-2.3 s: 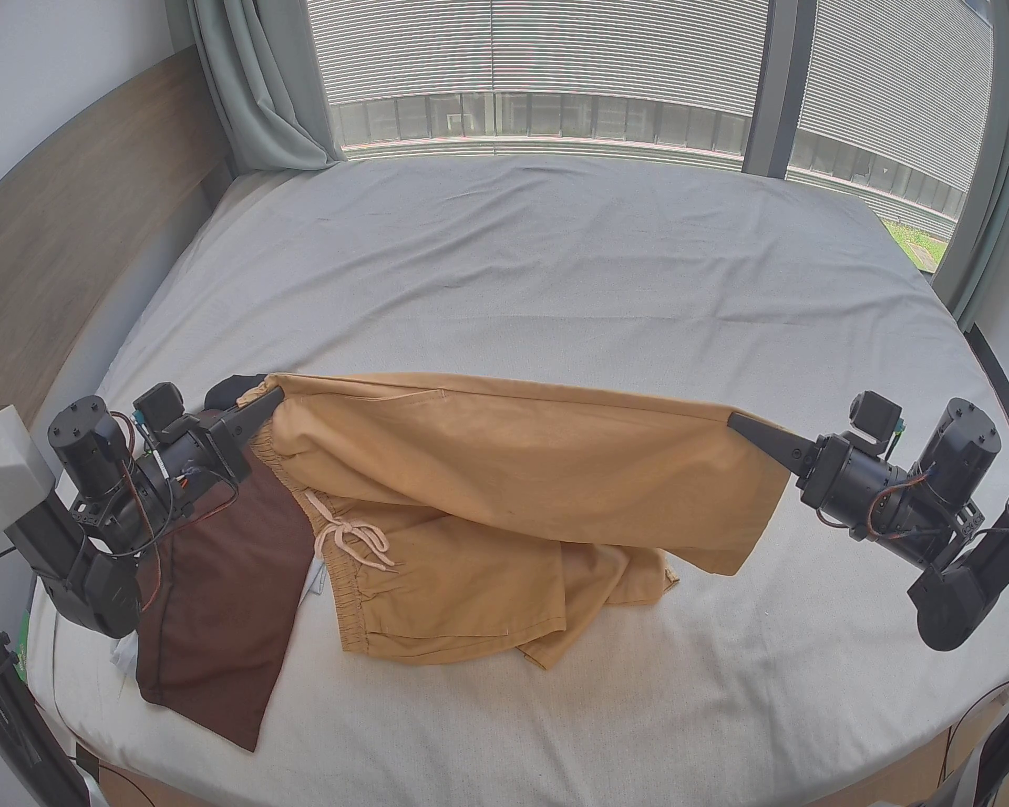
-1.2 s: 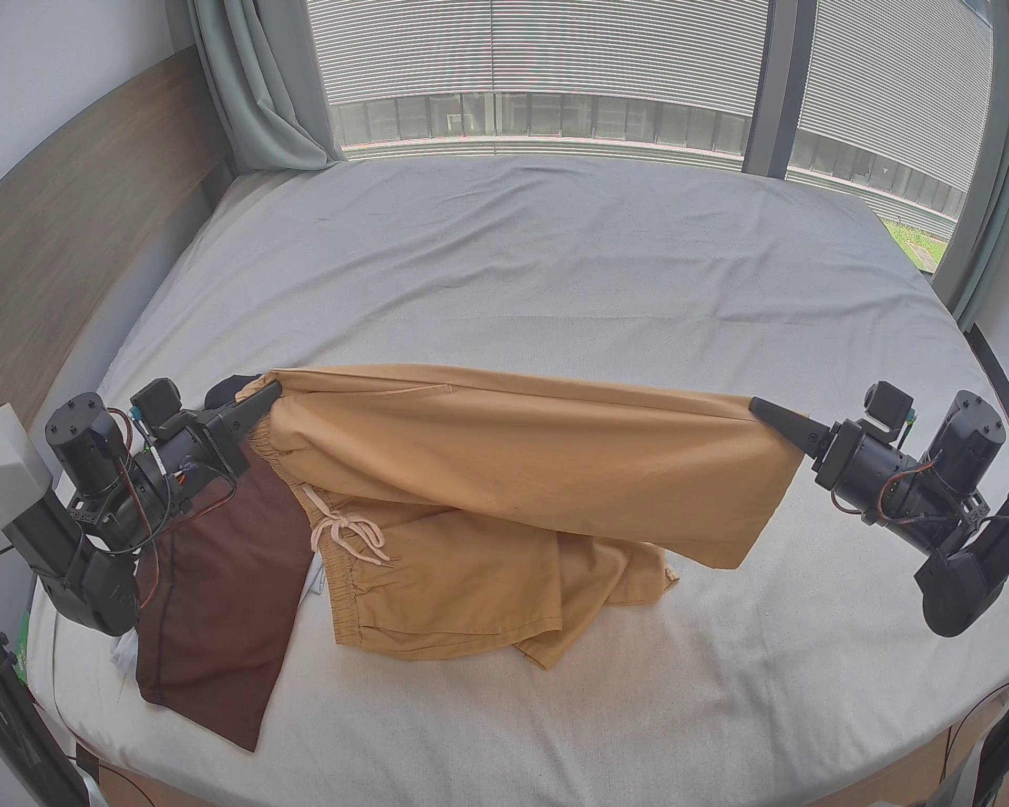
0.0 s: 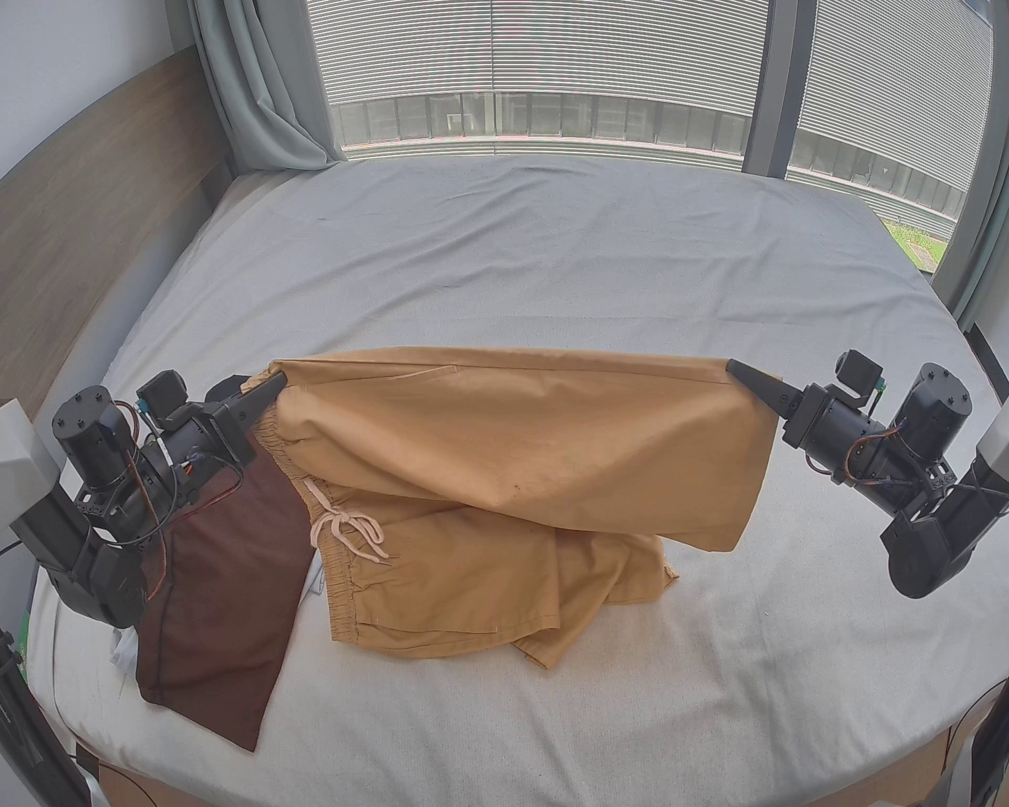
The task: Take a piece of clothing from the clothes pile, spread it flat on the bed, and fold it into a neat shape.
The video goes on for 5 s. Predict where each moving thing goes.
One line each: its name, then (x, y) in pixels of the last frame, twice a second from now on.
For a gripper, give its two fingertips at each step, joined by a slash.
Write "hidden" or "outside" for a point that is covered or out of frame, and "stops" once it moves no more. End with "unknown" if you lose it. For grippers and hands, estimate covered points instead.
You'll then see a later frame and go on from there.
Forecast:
robot's left gripper: (279, 380)/(282, 380) (285, 364)/(288, 364) (297, 366)/(300, 365) (309, 358)/(312, 357) (319, 359)/(322, 358) (324, 367)/(327, 366) (320, 370)/(327, 366) (313, 393)/(348, 371) (305, 428)/(340, 404) (280, 491)/(315, 479) (268, 506)/(309, 525)
robot's right gripper: (731, 362)/(732, 363) (715, 342)/(716, 343) (705, 327)/(706, 328) (690, 316)/(691, 316) (675, 310)/(676, 310) (668, 308)/(669, 308) (658, 306)/(666, 309) (652, 316)/(678, 327) (659, 369)/(686, 380) (678, 401)/(703, 413) (679, 438)/(705, 445)

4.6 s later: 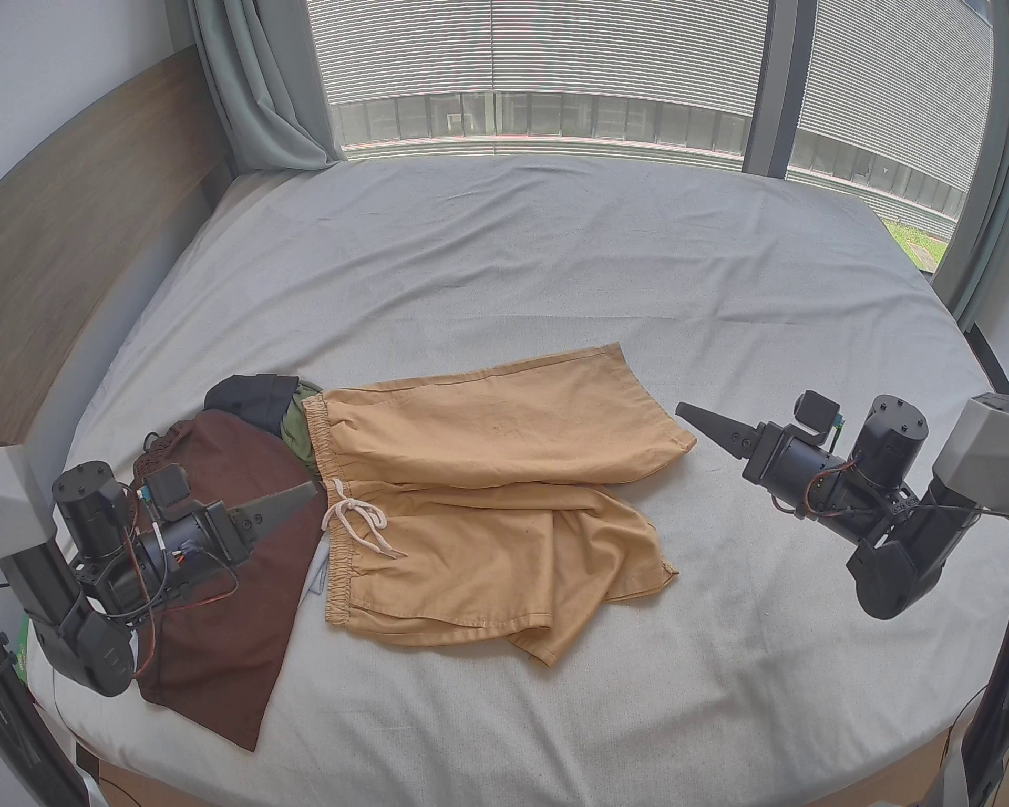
robot's left gripper: (277, 500)/(311, 491) (267, 512)/(309, 540) (267, 542)/(310, 579) (273, 558)/(315, 591) (276, 563)/(318, 595) stops
robot's right gripper: (680, 406)/(706, 418) (673, 452)/(702, 454) (657, 496)/(694, 483) (661, 509)/(698, 500) (665, 537)/(703, 531) (657, 567)/(694, 564) (630, 586)/(667, 588) (619, 575)/(656, 576) (637, 557)/(658, 558) (668, 533)/(670, 533) (677, 486)/(679, 487)

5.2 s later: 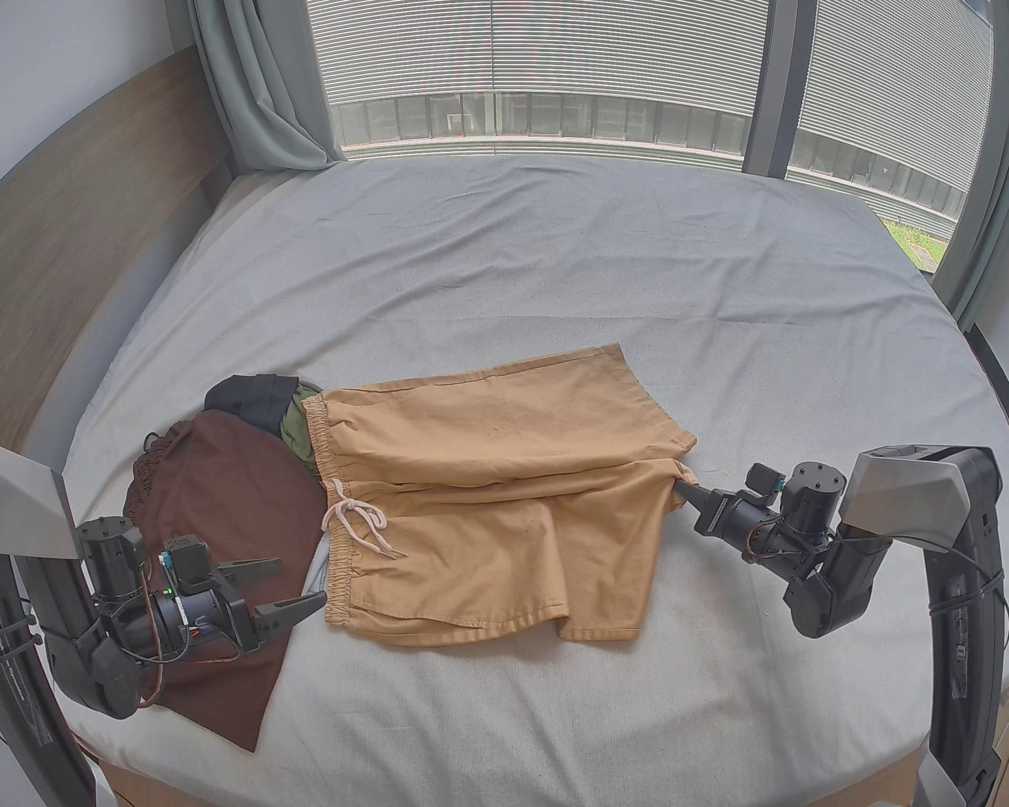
robot's right gripper: (678, 481)/(680, 481) (674, 480)/(692, 482) (658, 511)/(697, 513) (624, 572)/(664, 569) (586, 609)/(626, 611) (585, 587)/(623, 592) (627, 531)/(657, 541) (641, 542)/(675, 549) (653, 523)/(688, 535) (618, 523)/(653, 538) (622, 528)/(657, 543)

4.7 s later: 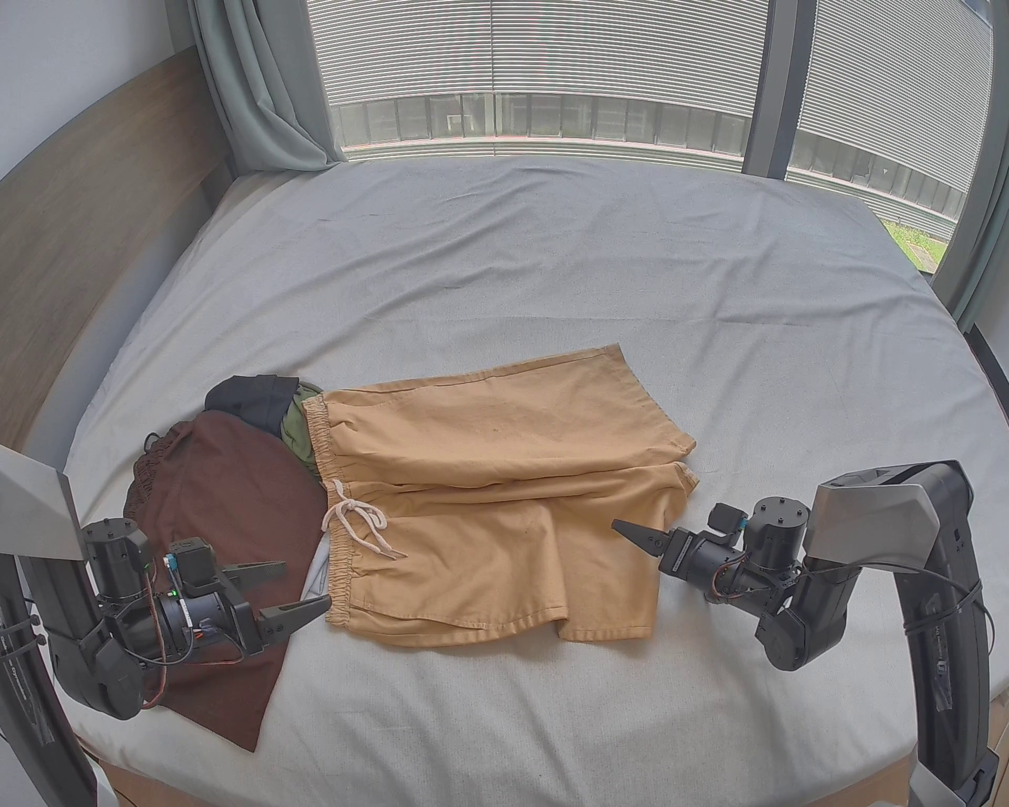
robot's right gripper: (614, 527)/(649, 541) (627, 523)/(662, 538) (643, 519)/(674, 534) (676, 491)/(705, 506) (676, 566)/(708, 570) (670, 627)/(702, 621) (647, 644)/(680, 639) (626, 644)/(659, 642) (619, 645)/(651, 644) (638, 622)/(670, 624) (651, 610)/(677, 612)

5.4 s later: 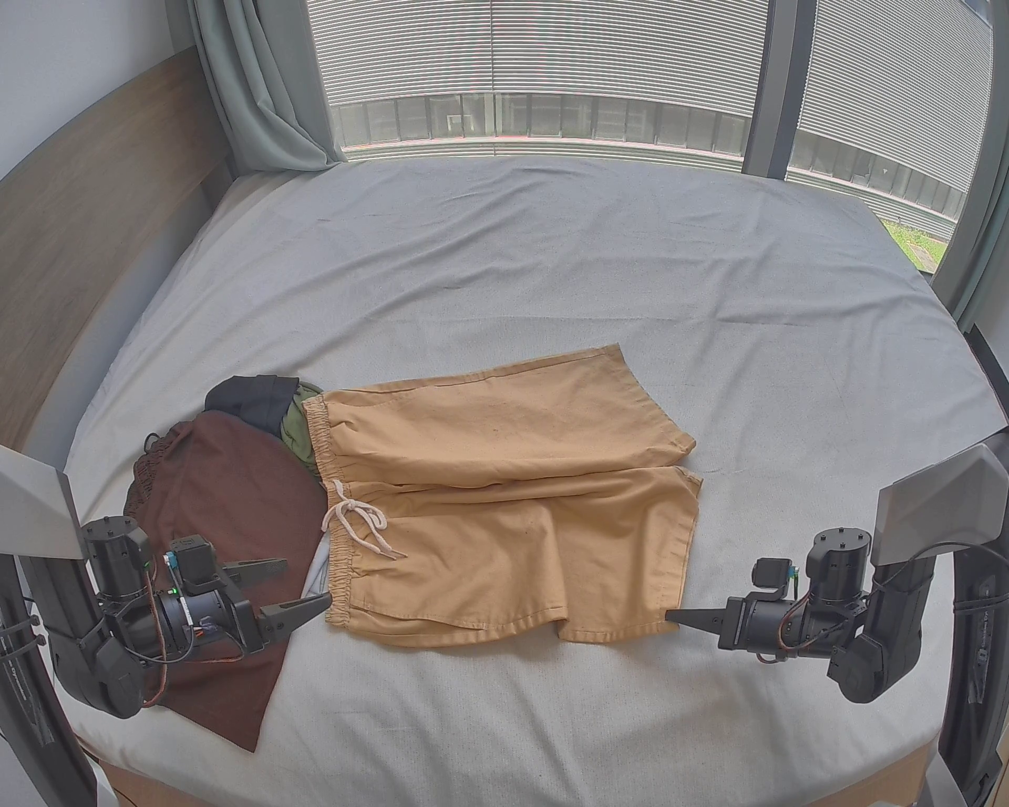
robot's left gripper: (286, 564)/(328, 599) (286, 565)/(328, 598) (285, 564)/(327, 594) (290, 576)/(331, 602) (305, 599)/(342, 611) (321, 611)/(359, 613) (330, 608)/(371, 605) (353, 612)/(356, 612) (350, 608)/(353, 608) (349, 607)/(353, 607) (337, 612)/(340, 612)
robot's right gripper: (668, 612)/(669, 612) (704, 600)/(705, 601) (711, 600)/(713, 600) (691, 603)/(723, 600) (690, 605)/(722, 602) (690, 603)/(722, 600) (690, 603)/(722, 600) (689, 605)/(721, 603) (677, 615)/(709, 610) (692, 606)/(694, 606) (698, 624)/(700, 623)

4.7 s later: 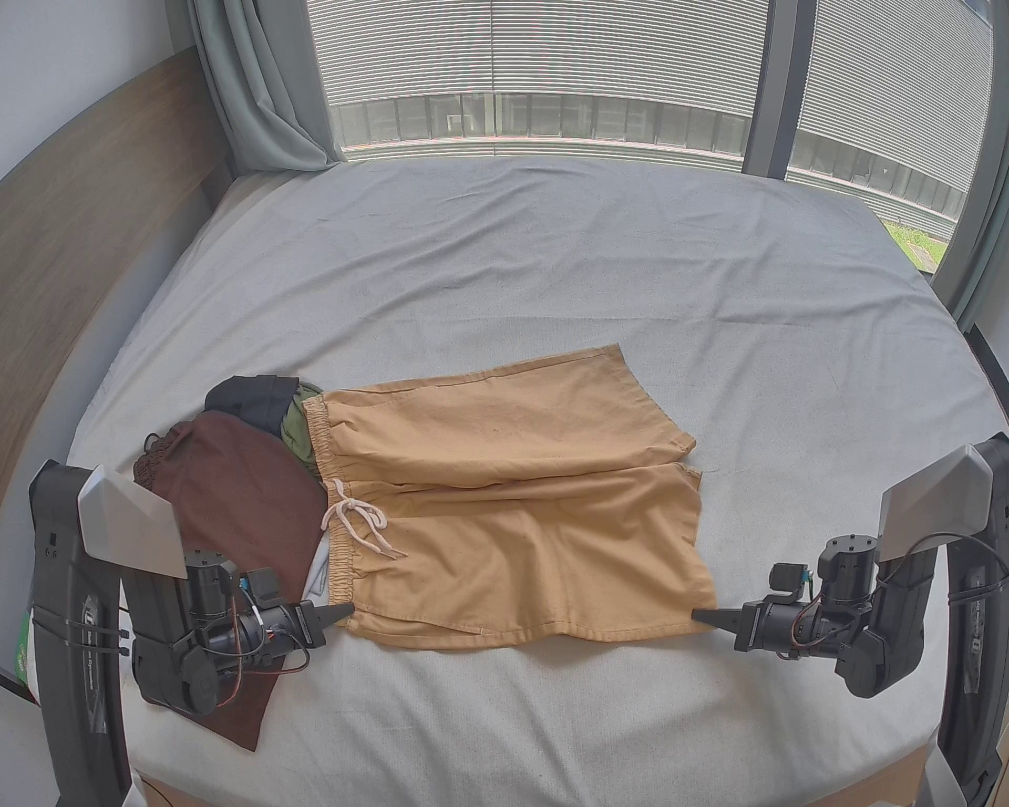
tan drawstring shorts: (515, 506) (515, 521) (514, 536) (513, 550) (511, 561) (508, 552) (506, 541) (507, 529) (508, 515) (507, 503) (505, 491)
robot's left gripper: (348, 608)/(351, 608) (321, 614)/(323, 613) (317, 640)/(320, 640) (319, 675)/(322, 677) (319, 695)/(321, 697) (317, 663)/(320, 664) (318, 623)/(320, 624) (318, 603)/(321, 603) (313, 582)/(315, 582) (305, 563)/(307, 563) (297, 546)/(299, 545)
robot's right gripper: (694, 611)/(696, 611) (702, 632)/(703, 632) (711, 649)/(712, 648) (717, 667)/(719, 666) (720, 676)/(722, 675) (719, 630)/(720, 629) (723, 595)/(725, 594) (731, 576)/(732, 575) (742, 560)/(743, 560) (745, 525)/(746, 525) (732, 475)/(733, 474)

